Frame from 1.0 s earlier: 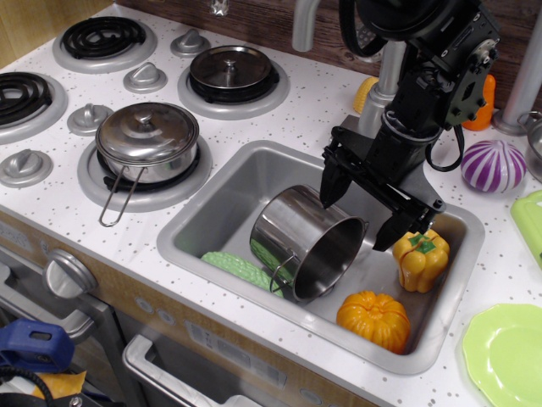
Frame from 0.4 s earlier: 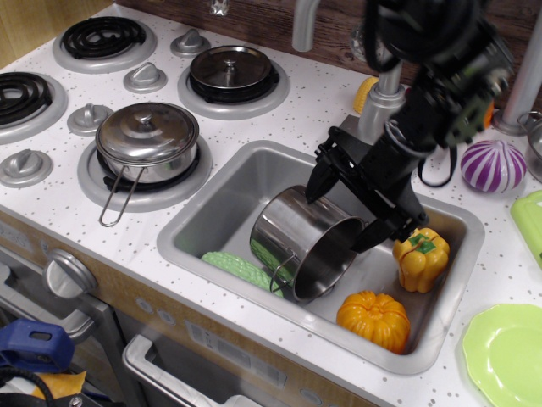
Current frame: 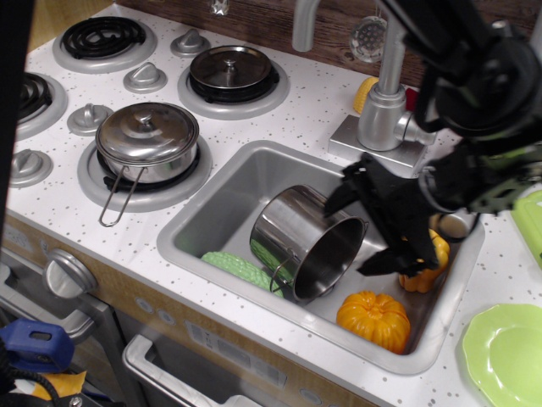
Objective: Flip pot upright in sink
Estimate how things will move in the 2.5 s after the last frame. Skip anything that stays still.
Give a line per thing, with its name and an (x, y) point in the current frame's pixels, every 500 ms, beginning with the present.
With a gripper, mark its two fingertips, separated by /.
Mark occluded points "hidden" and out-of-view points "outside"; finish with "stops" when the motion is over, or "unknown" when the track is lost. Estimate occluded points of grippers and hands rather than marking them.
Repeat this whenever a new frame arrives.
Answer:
steel pot: (307, 242) (304, 243) (298, 245) (306, 243) (324, 253) (302, 243)
black gripper: (325, 215)/(358, 270) (294, 219)/(320, 260) (279, 213)/(297, 248) (269, 208)/(282, 228) (268, 214)/(280, 231) (255, 200)/(279, 239)

